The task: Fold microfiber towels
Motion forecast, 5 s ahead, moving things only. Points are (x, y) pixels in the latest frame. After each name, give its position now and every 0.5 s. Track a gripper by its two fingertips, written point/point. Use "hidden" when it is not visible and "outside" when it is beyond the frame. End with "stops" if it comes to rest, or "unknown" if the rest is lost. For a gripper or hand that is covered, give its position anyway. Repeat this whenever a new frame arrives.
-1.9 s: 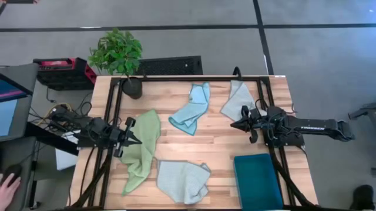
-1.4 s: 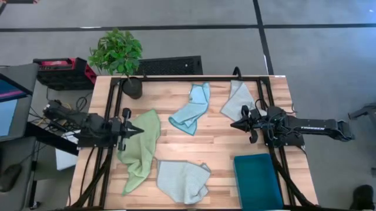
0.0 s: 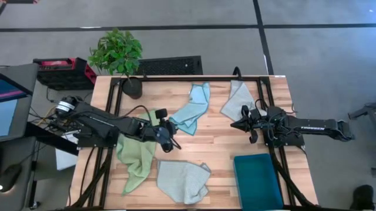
light blue microfiber towel: (192, 110) (192, 110) (192, 110) (192, 110) (192, 110) (192, 110) (194, 110) (196, 114) (196, 119) (195, 122) (195, 122)
robot's left gripper: (178, 125)/(179, 128) (184, 124)/(184, 129) (187, 126)/(187, 130) (187, 122)/(186, 127) (187, 121)/(186, 125) (187, 122)/(187, 122) (190, 126)/(190, 126) (191, 131)/(191, 131) (192, 136)/(192, 136) stops
robot's right gripper: (231, 126)/(231, 125) (231, 126)/(231, 125) (231, 126)/(231, 125) (231, 126)/(231, 125) (231, 126)/(231, 125) (231, 126)/(231, 125) (231, 126)/(231, 125) (232, 130)/(231, 128) (230, 127)/(229, 123) (219, 131)/(218, 127) (205, 134)/(204, 131)

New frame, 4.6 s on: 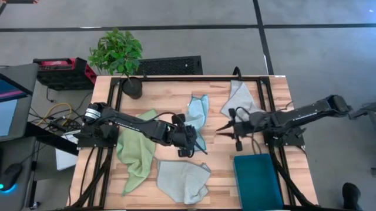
light blue microfiber towel: (195, 122) (195, 123) (195, 124) (194, 128) (194, 132) (192, 134) (189, 135) (187, 134) (185, 133) (186, 132) (189, 129)
robot's left gripper: (190, 134)/(190, 134) (190, 136)/(190, 136) (191, 136)/(191, 136) (188, 135)/(188, 135) (189, 134)/(189, 134) (190, 131)/(190, 131) (185, 128)/(185, 128) (180, 124)/(180, 124) (177, 123)/(177, 123) (174, 119)/(174, 119) (174, 119)/(174, 119)
robot's right gripper: (216, 134)/(216, 131) (203, 133)/(202, 130) (196, 130)/(195, 127) (196, 127)/(196, 124) (196, 126)/(196, 123) (196, 128)/(195, 125) (195, 129)/(194, 126) (195, 126)/(195, 123) (196, 124)/(195, 122) (197, 121)/(197, 121) (208, 109)/(208, 109)

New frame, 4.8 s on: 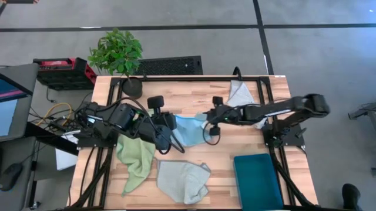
light blue microfiber towel: (187, 130) (191, 128) (188, 126) (186, 124) (186, 124) (187, 121) (189, 111) (190, 91) (192, 103) (193, 111) (192, 116)
robot's left gripper: (174, 120)/(174, 120) (171, 123)/(171, 123) (157, 118)/(157, 118) (156, 112)/(156, 112) (155, 111)/(155, 111) (155, 105)/(155, 105) (156, 95)/(156, 95) (155, 74)/(155, 74) (159, 94)/(159, 94) (162, 113)/(162, 113) (164, 127)/(164, 127)
robot's right gripper: (203, 113)/(203, 113) (215, 106)/(215, 106) (218, 108)/(218, 108) (217, 110)/(217, 110) (216, 110)/(216, 110) (216, 106)/(216, 105) (218, 94)/(218, 94) (219, 75)/(219, 75) (217, 96)/(217, 96) (222, 111)/(222, 111) (223, 124)/(223, 124)

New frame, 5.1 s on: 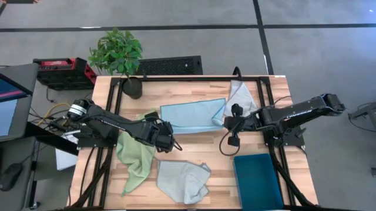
light blue microfiber towel: (192, 117) (192, 120) (192, 118) (192, 117) (192, 104) (191, 96) (190, 92) (191, 85) (190, 93) (189, 107) (189, 110)
robot's left gripper: (163, 129)/(163, 129) (162, 137)/(162, 137) (163, 129)/(163, 129) (163, 116)/(163, 116) (166, 99)/(166, 99) (158, 78)/(158, 78) (153, 74)/(153, 74) (153, 63)/(153, 63) (157, 96)/(157, 96) (155, 120)/(155, 120) (156, 130)/(156, 130)
robot's right gripper: (223, 127)/(223, 126) (223, 133)/(223, 132) (222, 125)/(222, 125) (222, 112)/(222, 112) (220, 91)/(220, 91) (230, 77)/(230, 77) (229, 79)/(229, 78) (228, 66)/(228, 66) (225, 94)/(225, 94) (220, 117)/(220, 117) (220, 131)/(220, 130)

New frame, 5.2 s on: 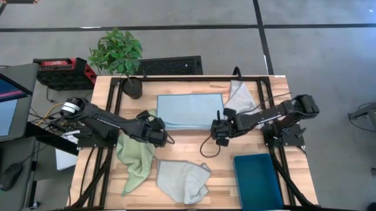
robot's left gripper: (157, 125)/(157, 125) (155, 112)/(155, 112) (156, 105)/(156, 105) (155, 100)/(155, 100) (152, 92)/(155, 95) (159, 93)/(161, 97) (163, 113)/(163, 117) (166, 113)/(166, 118) (163, 114)/(164, 118) stops
robot's right gripper: (220, 125)/(220, 124) (216, 107)/(216, 107) (216, 99)/(216, 98) (215, 94)/(216, 93) (215, 94)/(218, 88) (213, 95)/(218, 88) (209, 108)/(212, 100) (211, 113)/(213, 104) stops

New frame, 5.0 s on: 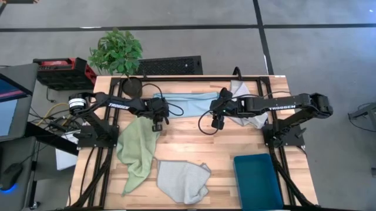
light blue microfiber towel: (188, 105) (191, 104) (196, 104) (204, 104) (207, 103) (208, 103) (207, 102) stops
robot's left gripper: (162, 116)/(162, 116) (165, 108)/(165, 108) (180, 100)/(180, 100) (204, 96)/(204, 96) (216, 101)/(216, 101) (216, 101)/(215, 103) (213, 103)/(212, 106) (205, 103)/(204, 108) (191, 96)/(191, 101) (176, 101)/(176, 106) (174, 102)/(174, 107)
robot's right gripper: (210, 113)/(212, 104) (210, 113)/(212, 104) (214, 107)/(217, 98) (218, 105)/(221, 96) (220, 106)/(223, 98) (220, 107)/(223, 98) (224, 104)/(227, 95) (225, 110)/(226, 101) (216, 118)/(215, 110) (209, 118)/(208, 110) (208, 118)/(208, 110)

